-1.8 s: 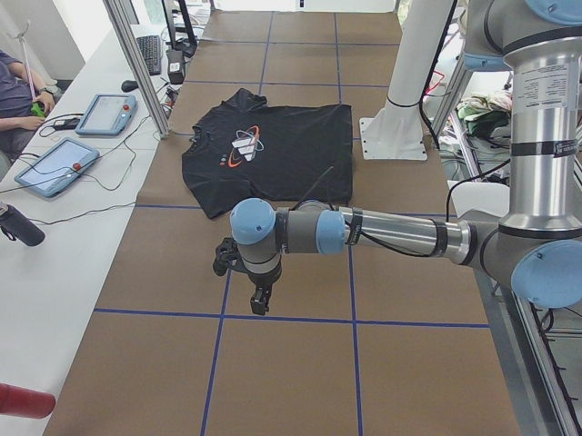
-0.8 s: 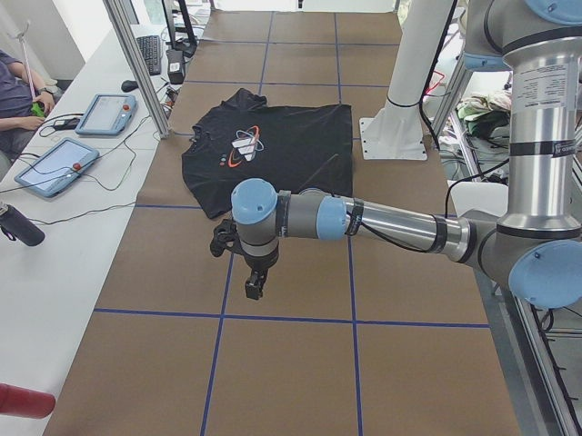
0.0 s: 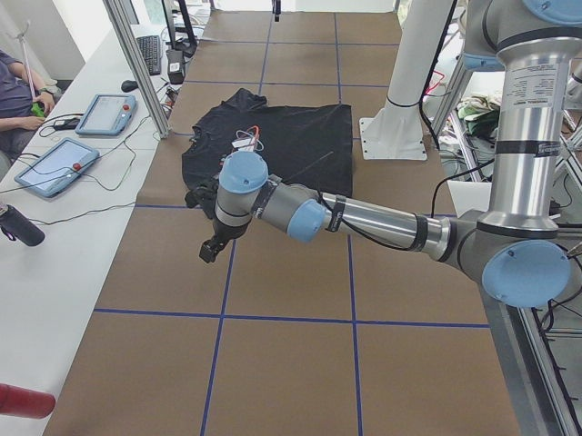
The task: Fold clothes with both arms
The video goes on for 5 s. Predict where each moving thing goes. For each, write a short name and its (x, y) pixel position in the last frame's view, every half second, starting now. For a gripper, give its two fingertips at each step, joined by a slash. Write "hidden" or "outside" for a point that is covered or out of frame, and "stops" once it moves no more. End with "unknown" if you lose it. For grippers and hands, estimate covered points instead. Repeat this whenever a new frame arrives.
robot's left gripper: (211, 259)/(235, 236) (186, 253)/(207, 229) (199, 235)/(216, 212) (203, 233)/(220, 211) stops
robot's right gripper: (275, 21)/(273, 13) (259, 32)/(256, 25) (245, 55)/(243, 48) (239, 82)/(238, 75) (239, 91)/(239, 84) (241, 93)/(240, 87) (241, 92)/(240, 89) (238, 89)/(238, 89) (232, 88)/(232, 88) (230, 104)/(230, 104) (228, 118)/(228, 118)

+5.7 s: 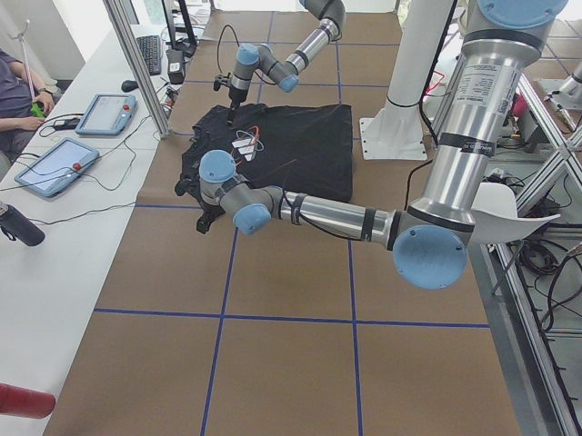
robot's left gripper: (206, 228)/(221, 206) (207, 220)/(217, 198) (204, 220)/(212, 200) (205, 220)/(212, 204) (207, 220)/(212, 206) (207, 219)/(211, 208) (208, 219)/(211, 210) (210, 215)/(210, 214) (206, 204)/(206, 204) (206, 170)/(206, 170) (226, 153)/(226, 152)
robot's right gripper: (229, 125)/(232, 117) (229, 110)/(232, 98) (241, 83)/(241, 73) (245, 76)/(244, 67) stops

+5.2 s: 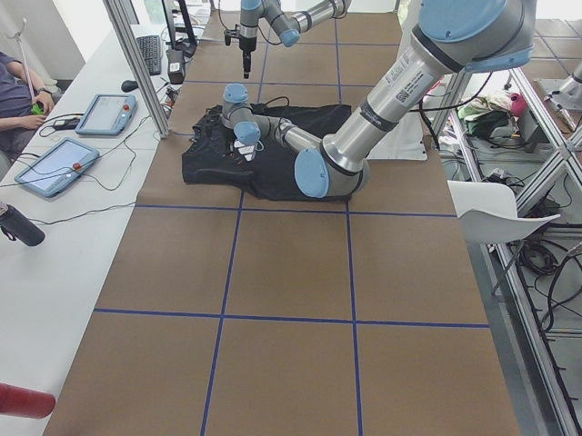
robot's left gripper: (228, 153)/(228, 151) (230, 154)/(231, 136) (252, 167)/(254, 147) (285, 182)/(288, 162) (318, 196)/(320, 175) (340, 201)/(340, 181) (346, 200)/(345, 185) (347, 200)/(346, 187) (347, 195)/(347, 193) stops
robot's right gripper: (245, 77)/(244, 68) (246, 78)/(246, 69) (269, 84)/(269, 75) (313, 87)/(312, 78) (340, 89)/(338, 80) (343, 90)/(341, 81) (343, 90)/(341, 81) (343, 90)/(341, 81) (343, 90)/(341, 81) (347, 94)/(345, 85) (349, 102)/(347, 92)

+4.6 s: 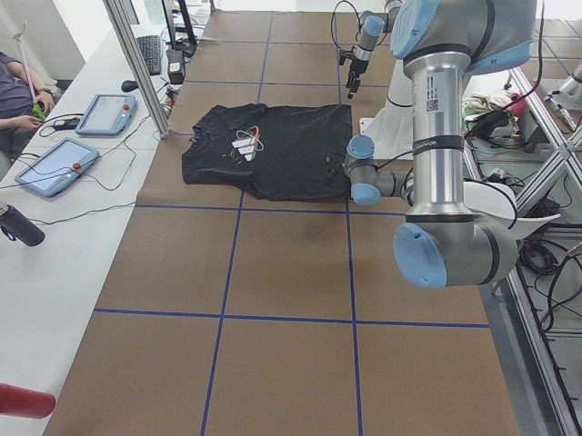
robot's left gripper: (347, 193)/(347, 193) (347, 192)/(347, 192) (347, 192)/(347, 192) (347, 192)/(347, 192) (347, 193)/(347, 192) (347, 193)/(347, 192) (351, 187)/(351, 186) (367, 167)/(367, 167) (365, 163)/(365, 163) (327, 163)/(327, 163) (289, 153)/(289, 153)
robot's right gripper: (348, 97)/(347, 87) (349, 104)/(347, 95) (348, 107)/(347, 100) (348, 107)/(347, 102) (348, 107)/(347, 103) (347, 105)/(347, 105) (347, 100)/(347, 100) (353, 85)/(353, 85) (352, 76)/(352, 76) (324, 80)/(324, 80) (294, 76)/(294, 76)

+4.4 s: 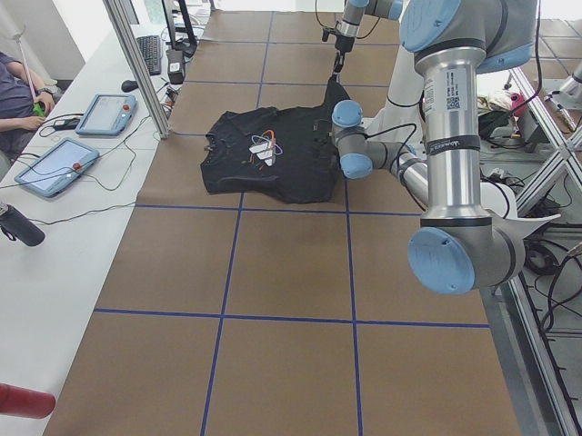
black printed T-shirt: (276, 151) (268, 151) (259, 151) (253, 150) (250, 149) (246, 148) (242, 148) stops
robot's left gripper: (339, 164)/(339, 164) (296, 156)/(296, 155) (270, 149)/(270, 149) (248, 153)/(248, 153) (225, 164)/(225, 163) (212, 168)/(212, 167) (205, 176)/(205, 176) (201, 181)/(202, 181) (192, 184)/(199, 175) (210, 193)/(222, 175) (239, 204)/(249, 185)
robot's right gripper: (332, 79)/(332, 78) (302, 78)/(302, 78) (273, 70)/(273, 70) (250, 69)/(250, 69) (236, 75)/(236, 75) (225, 74)/(225, 74) (224, 81)/(224, 81) (225, 87)/(225, 87) (221, 87)/(224, 79) (224, 88)/(228, 78) (231, 89)/(234, 79)

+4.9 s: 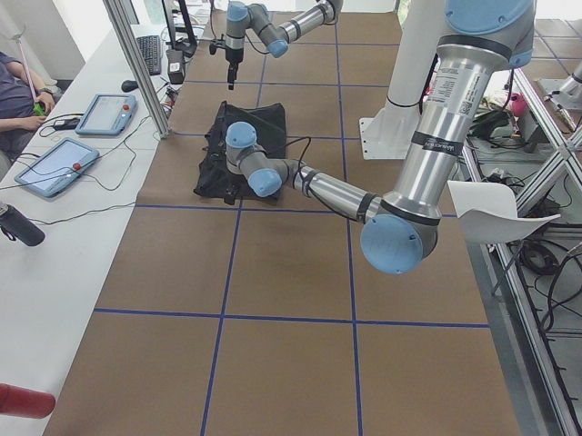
black printed T-shirt: (242, 151) (242, 151) (242, 151) (242, 151) (242, 151) (241, 151) (234, 158) (227, 164) (219, 167) stops
robot's left gripper: (233, 203)/(244, 184) (264, 204)/(272, 183) (271, 202)/(277, 184) (272, 202)/(276, 188) (273, 199)/(276, 192) (275, 195)/(276, 194) (255, 210)/(255, 210) (202, 218)/(202, 218) (170, 210)/(170, 210) (160, 215)/(175, 201) (170, 221)/(186, 204)
robot's right gripper: (231, 89)/(233, 79) (233, 90)/(235, 80) (233, 90)/(236, 81) (234, 91)/(236, 81) (234, 91)/(236, 81) (235, 92)/(237, 82) (236, 94)/(238, 84) (237, 95)/(239, 86) (237, 96)/(239, 86) (235, 108)/(236, 97) (226, 126)/(228, 115)

